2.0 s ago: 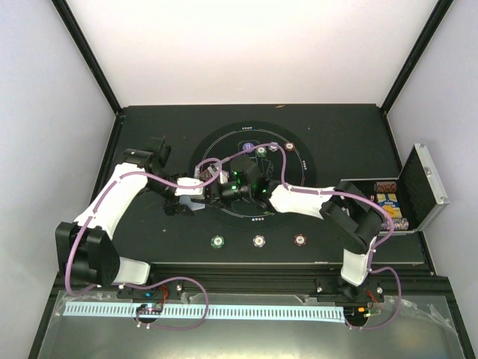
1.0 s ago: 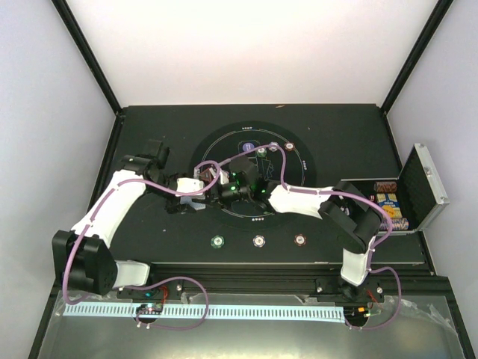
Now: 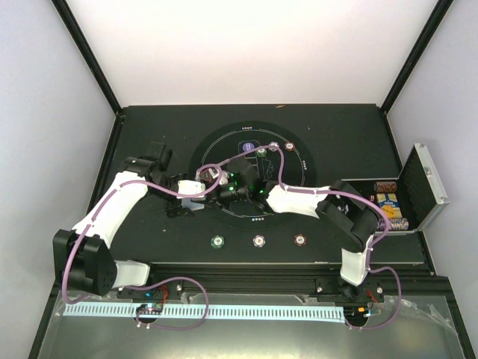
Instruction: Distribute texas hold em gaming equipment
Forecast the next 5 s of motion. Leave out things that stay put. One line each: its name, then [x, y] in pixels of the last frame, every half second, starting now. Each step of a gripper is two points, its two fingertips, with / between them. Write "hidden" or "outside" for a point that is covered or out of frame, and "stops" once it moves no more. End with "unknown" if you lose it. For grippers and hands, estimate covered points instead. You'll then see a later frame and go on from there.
robot's right gripper: [193, 200]/[195, 201] [192, 201]/[195, 203] [192, 200]/[194, 202] [192, 199]/[194, 201] [194, 197]/[196, 198] [193, 199]/[201, 201] [196, 199]/[204, 202] [199, 197]/[208, 200] [192, 200]/[200, 205] [191, 201]/[199, 205] [201, 199]/[208, 202]

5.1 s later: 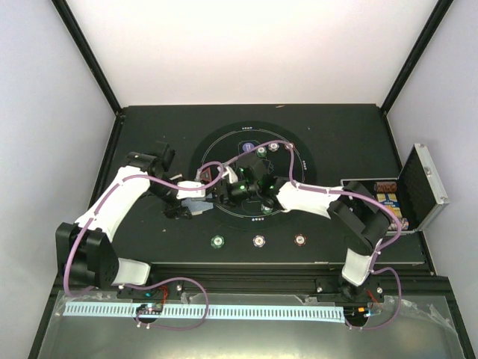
blue-backed playing card: [200, 203] [204, 203] [214, 190] [221, 175] [220, 188] [213, 191] [205, 194] [205, 196] stops
robot's right gripper: [203, 199]/[208, 201] [208, 197]/[208, 197] [227, 181]/[227, 181] [227, 168]/[227, 168] [227, 182]/[227, 182] [213, 189]/[213, 189] [206, 189]/[206, 189] [209, 194]/[209, 194] stops

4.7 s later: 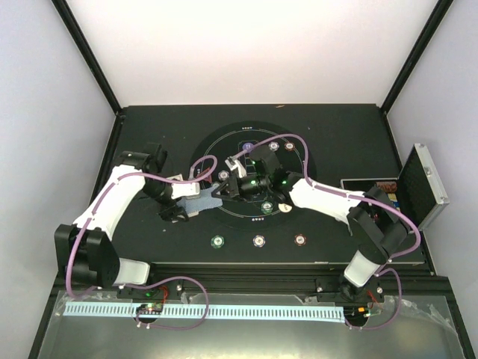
blue-backed playing card: [209, 197] [208, 197] [208, 198] [208, 198] [203, 201] [203, 202] [202, 203] [202, 201] [200, 200] stops
robot's right gripper: [212, 195]/[212, 195] [210, 195]/[210, 195] [210, 196]/[210, 196] [211, 195]/[211, 195] [205, 197]/[205, 197] [207, 199]/[207, 199] [204, 198]/[207, 198] [205, 201]/[210, 202] [209, 205]/[212, 205] [211, 207]/[214, 207] [207, 203]/[210, 204]

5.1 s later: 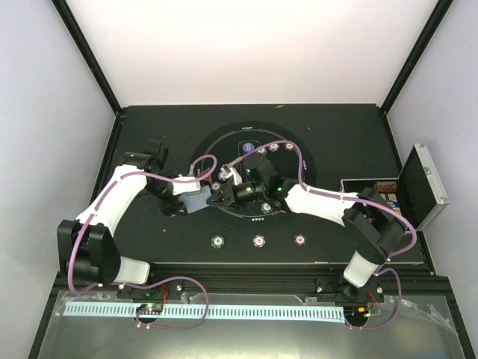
blue-backed playing card: [198, 199] [200, 205] [210, 203] [211, 166] [211, 154] [213, 161] stops
blue-backed playing card: hidden [191, 199] [191, 198] [191, 199] [191, 200] [190, 201] [190, 202] [190, 203] [193, 201] [223, 172] [249, 133]
robot's right gripper: [207, 203]/[210, 204] [212, 208]/[212, 208] [222, 205]/[222, 205] [230, 162]/[230, 162] [217, 158]/[218, 159] [223, 161]/[232, 166] [205, 194]/[212, 197] [197, 201]/[202, 203] [198, 200]/[198, 200] [233, 171]/[233, 171] [257, 134]/[257, 134]

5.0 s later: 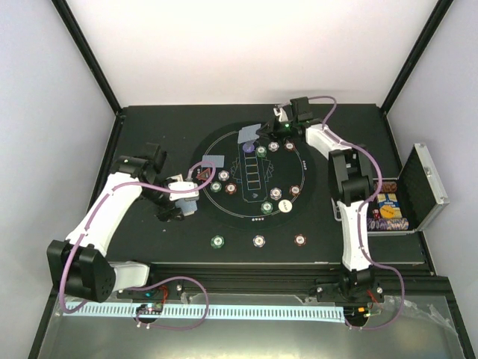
blue-backed playing card: [249, 133] [249, 134] [249, 135] [250, 136] [243, 155] [205, 197] [193, 210] [181, 222] [178, 225] stops
blue-backed playing card: [248, 136] [234, 142] stops
robot's right gripper: [257, 133]/[257, 133] [256, 135]/[256, 135] [256, 137]/[256, 137] [257, 134]/[257, 134] [259, 152]/[259, 152] [208, 202]/[208, 202] [186, 216]/[186, 216] [201, 209]/[210, 215] [210, 200]/[218, 206] [191, 206]/[200, 210] [180, 210]/[188, 214]

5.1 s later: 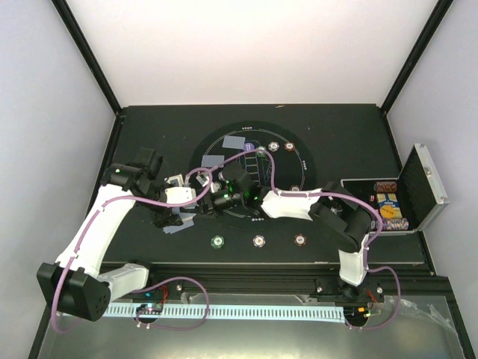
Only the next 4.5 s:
robot's left gripper: [179, 206]/[181, 224] [181, 205]/[183, 223] [181, 207]/[183, 225] [181, 207]/[183, 225] [181, 210]/[184, 235] [182, 210]/[184, 229] stops
robot's right gripper: [182, 209]/[189, 213] [191, 207]/[197, 209] [188, 206]/[194, 209] [184, 212]/[185, 214] [187, 214]/[188, 215] [187, 213]/[188, 215] [188, 217]/[190, 218] stops

